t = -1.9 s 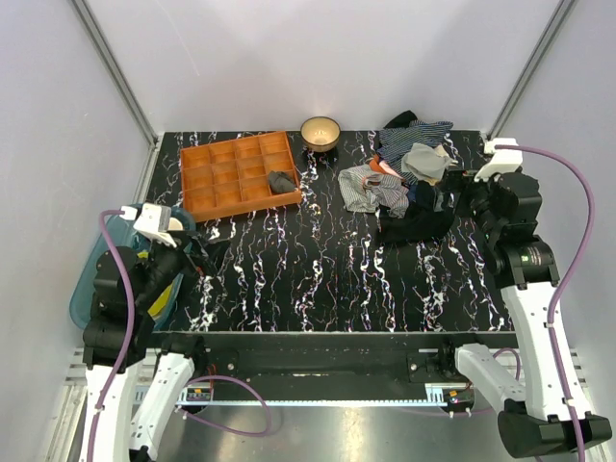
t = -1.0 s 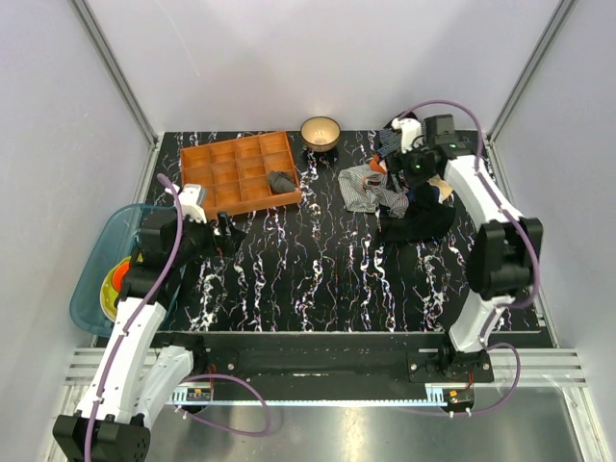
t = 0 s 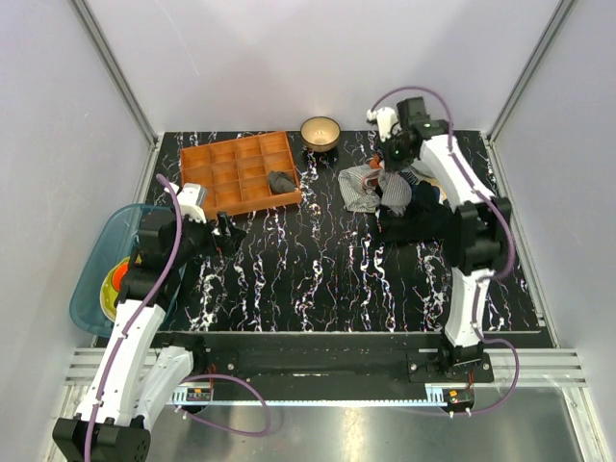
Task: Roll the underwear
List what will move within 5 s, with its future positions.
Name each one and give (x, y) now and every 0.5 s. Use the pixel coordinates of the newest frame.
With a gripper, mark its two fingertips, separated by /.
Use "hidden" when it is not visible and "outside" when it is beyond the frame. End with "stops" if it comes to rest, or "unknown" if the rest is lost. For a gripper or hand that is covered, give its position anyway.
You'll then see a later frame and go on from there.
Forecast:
grey striped underwear: (391, 191) (362, 232) (345, 267) (347, 270) (349, 271) (351, 271) (351, 272) (346, 279) (346, 279) (346, 287) (346, 288)
robot's left gripper: (215, 227)/(245, 232) (216, 227)/(246, 231) (247, 236)/(269, 247) (314, 272)/(328, 291) (319, 267)/(328, 287) (320, 276)/(320, 277) (322, 264)/(322, 264) (314, 276)/(314, 276) (313, 273)/(313, 273) (304, 294)/(306, 296) (301, 292)/(313, 304)
robot's right gripper: (388, 170)/(388, 170) (370, 151)/(370, 151) (364, 253)/(373, 243) (374, 249)/(380, 238) (376, 249)/(382, 239) (376, 253)/(383, 243) (374, 285)/(375, 269) (368, 296)/(369, 284) (367, 280)/(367, 280) (379, 297)/(379, 297) (378, 299)/(380, 286)

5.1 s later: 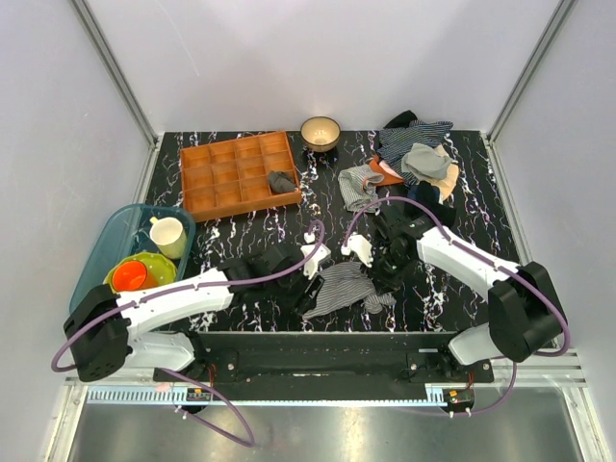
grey striped underwear: (346, 289) (347, 289) (349, 275) (339, 250) (339, 268) (333, 266) stops
robot's left gripper: (302, 292)/(315, 306) (305, 308)/(311, 315) (308, 287)/(308, 287) (302, 258)/(302, 258) (293, 248)/(296, 250) (265, 222)/(290, 246) (270, 255)/(287, 284) (290, 275)/(298, 304) (297, 284)/(298, 308) (303, 290)/(303, 302) (301, 297)/(301, 297)
robot's right gripper: (379, 293)/(379, 292) (377, 293)/(377, 293) (373, 267)/(373, 267) (379, 251)/(379, 251) (382, 238)/(385, 234) (364, 295)/(362, 274) (359, 302)/(357, 288) (360, 293)/(360, 293) (365, 282)/(365, 282) stops

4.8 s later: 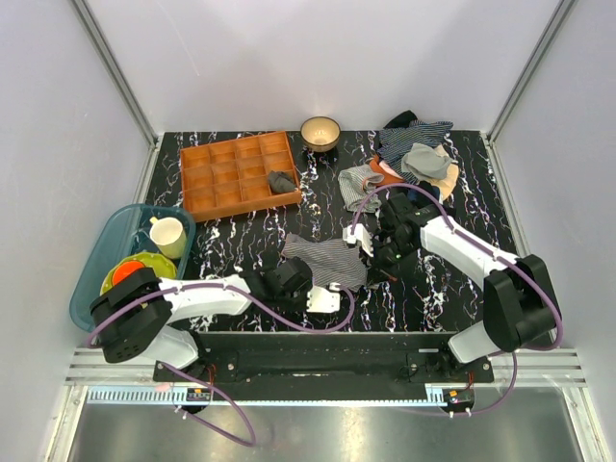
grey striped underwear: (326, 263) (334, 275) (338, 290) (324, 301) (314, 258) (311, 252) (311, 264) (310, 271) stops
robot's left gripper: (302, 298)/(302, 298) (304, 286)/(304, 286) (282, 267)/(282, 267) (288, 260)/(288, 260) (268, 207)/(268, 207) (262, 200)/(262, 200) (267, 237)/(267, 237) (266, 262)/(266, 262) (271, 274)/(271, 274) (263, 258)/(272, 285) (252, 230)/(270, 250)
robot's right gripper: (367, 284)/(367, 284) (370, 275)/(370, 275) (364, 252)/(364, 252) (367, 242)/(367, 242) (345, 193)/(345, 193) (339, 196)/(339, 196) (340, 246)/(340, 246) (340, 271)/(340, 271) (339, 280)/(339, 280) (343, 291)/(344, 279) (348, 276)/(349, 263)

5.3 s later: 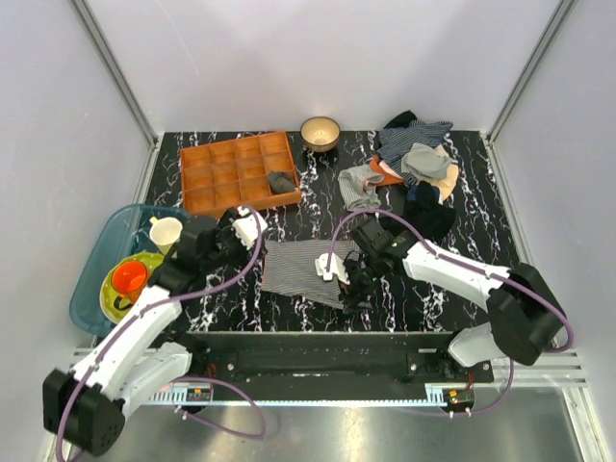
grey striped underwear: (310, 272) (310, 272) (314, 274) (327, 286) (328, 288) (329, 289) (329, 279) (329, 272) stops
robot's left gripper: (246, 228)/(265, 252) (254, 239)/(267, 269) (261, 246)/(272, 276) (300, 301)/(295, 328) (303, 314)/(299, 335) (300, 324)/(300, 325) (297, 307)/(297, 308) (289, 276)/(289, 277) (285, 268)/(290, 278) (268, 239)/(286, 258) (259, 263)/(285, 266)
robot's right gripper: (345, 310)/(339, 286) (336, 306)/(332, 289) (340, 297)/(340, 295) (367, 299)/(367, 298) (366, 303)/(366, 302) (366, 305)/(366, 304) (362, 286)/(362, 286) (356, 256)/(356, 255) (356, 254)/(358, 247) (357, 240)/(362, 229) (345, 261)/(345, 239)

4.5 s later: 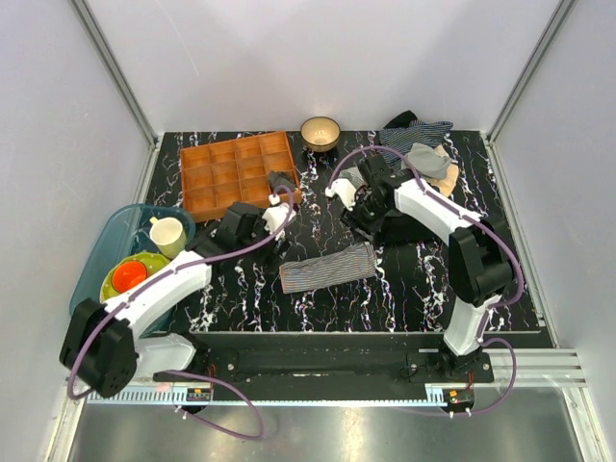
grey striped underwear: (328, 269) (328, 269) (328, 269) (328, 269) (328, 269) (317, 258) (306, 246) (309, 241) stops
robot's left gripper: (268, 240)/(286, 258) (259, 262)/(285, 266) (262, 273)/(288, 274) (312, 233)/(328, 253) (332, 252)/(340, 267) (328, 258)/(328, 258) (307, 235)/(307, 235) (301, 227)/(307, 218) (237, 194)/(265, 192) (230, 231)/(261, 240) (221, 228)/(254, 237)
robot's right gripper: (357, 241)/(362, 229) (346, 262)/(345, 240) (340, 260)/(341, 242) (380, 233)/(390, 212) (389, 235)/(399, 220) (389, 236)/(398, 220) (389, 238)/(397, 222) (383, 252)/(389, 232) (344, 290)/(337, 261) (326, 283)/(320, 258) (314, 280)/(310, 266)

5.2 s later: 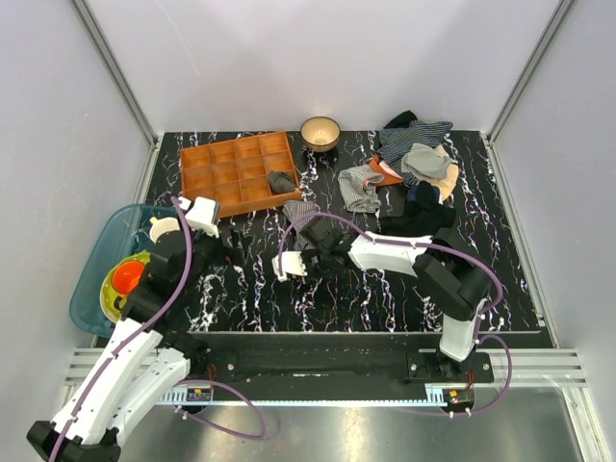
grey striped underwear: (310, 237) (324, 261) (333, 276) (333, 273) (335, 271) (338, 269) (339, 267) (333, 265) (332, 264) stops
robot's left gripper: (217, 226)/(250, 235) (247, 234)/(272, 262) (328, 308)/(334, 346) (330, 288)/(340, 322) (335, 283)/(345, 312) (339, 299)/(339, 299) (338, 293)/(338, 294) (334, 283)/(334, 283) (334, 282)/(334, 282) (326, 264)/(331, 263) (295, 273)/(306, 287)
robot's right gripper: (312, 274)/(311, 269) (337, 306)/(336, 304) (347, 304)/(347, 303) (345, 301)/(345, 301) (346, 300)/(346, 299) (347, 300)/(346, 297) (363, 264)/(362, 256) (361, 302)/(351, 275) (349, 290)/(339, 268) (344, 278)/(342, 274) (347, 298)/(346, 294)

